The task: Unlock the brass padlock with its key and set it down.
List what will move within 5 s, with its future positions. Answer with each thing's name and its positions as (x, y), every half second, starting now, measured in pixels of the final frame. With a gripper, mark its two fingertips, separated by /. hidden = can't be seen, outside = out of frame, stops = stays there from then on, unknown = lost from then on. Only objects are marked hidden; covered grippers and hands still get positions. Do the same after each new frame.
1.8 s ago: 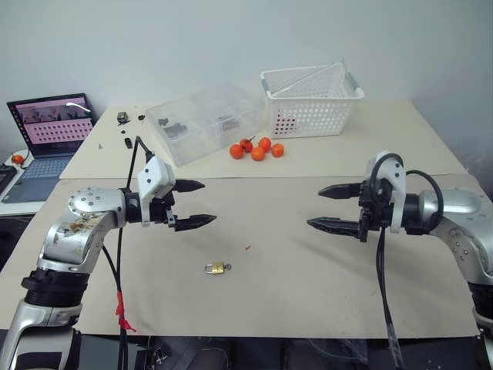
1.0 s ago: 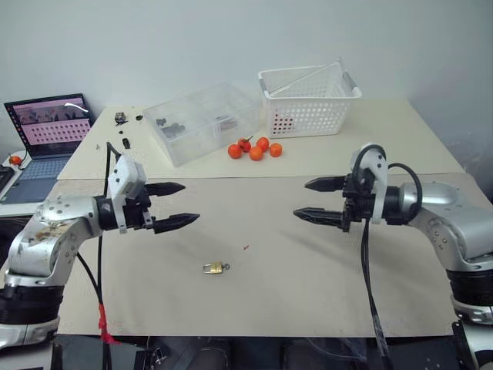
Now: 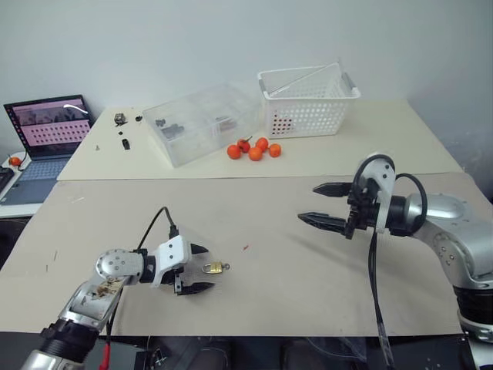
brass padlock: (213, 268) (216, 268) (220, 261) (232, 237) (251, 218) (270, 220) (277, 225) (278, 226) (281, 223) stops
small silver key: (226, 267) (229, 267) (232, 261) (245, 239) (264, 221) (283, 224) (290, 230) (291, 230) (294, 228) stops
left gripper: (209, 251)/(215, 284) (219, 256)/(223, 278) (227, 254)/(230, 268) (240, 233)/(242, 244) (258, 216)/(258, 226) (278, 220)/(277, 228) (284, 225)/(283, 234) (285, 225)/(285, 234) (288, 221)/(287, 232) stops
right gripper: (312, 190)/(297, 215) (316, 189)/(300, 214) (319, 189)/(303, 214) (315, 195)/(300, 224) (304, 207)/(294, 243) (291, 208)/(288, 242) (290, 208)/(286, 241) (290, 219)/(287, 236) (290, 223)/(288, 232) (290, 224)/(289, 231) (291, 225)/(291, 229)

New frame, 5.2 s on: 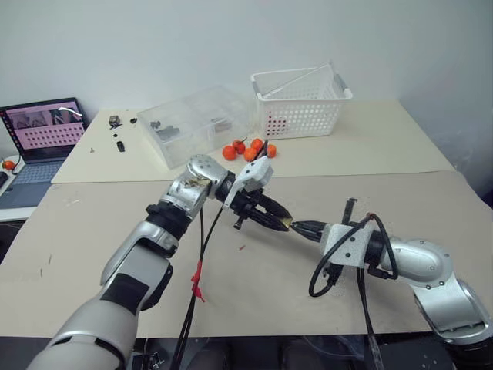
brass padlock: (283, 220) (277, 234) (282, 229) (285, 230) (286, 232) (286, 232) (285, 230) (284, 230) (285, 229) (285, 228) (287, 224)
small silver key: (296, 225) (290, 238) (295, 233) (298, 235) (299, 237) (300, 237) (300, 234) (300, 233) (300, 232) (300, 231) (301, 227)
left gripper: (293, 218)/(289, 230) (285, 233)/(284, 242) (289, 228)/(289, 237) (292, 229)/(292, 238) (294, 230)/(293, 239) (297, 229)/(295, 241) (302, 213)/(297, 234) (288, 173)/(287, 197) (284, 199)/(283, 213) (280, 225)/(279, 229) (277, 232)/(275, 235)
right gripper: (292, 223)/(291, 227) (288, 219)/(285, 238) (288, 225)/(287, 250) (290, 226)/(288, 245) (291, 229)/(290, 241) (291, 229)/(290, 240) (289, 225)/(289, 237) (289, 225)/(288, 236) (290, 224)/(289, 235) (290, 224)/(290, 234) (290, 219)/(288, 230)

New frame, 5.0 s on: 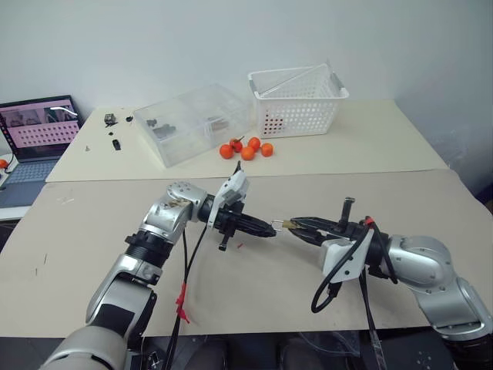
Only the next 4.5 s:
brass padlock: (287, 224) (285, 226) (281, 224) (277, 220) (255, 237) (254, 240) (256, 242) (259, 244) (263, 246) (266, 247)
small silver key: (301, 227) (300, 228) (296, 226) (291, 221) (267, 237) (266, 240) (269, 242) (271, 244) (274, 245) (277, 246)
left gripper: (277, 232)/(275, 235) (276, 230)/(274, 234) (256, 222)/(254, 235) (232, 214)/(229, 240) (225, 220)/(220, 247) (225, 221)/(220, 249) (226, 223)/(221, 251) (226, 224)/(222, 254) (231, 225)/(227, 254) (232, 216)/(231, 247)
right gripper: (290, 219)/(288, 230) (289, 220)/(287, 231) (285, 219)/(284, 229) (281, 214)/(281, 225) (257, 231)/(260, 241) (255, 235)/(260, 243) (258, 237)/(263, 245) (260, 239)/(266, 247) (269, 230)/(278, 247) (314, 223)/(319, 250)

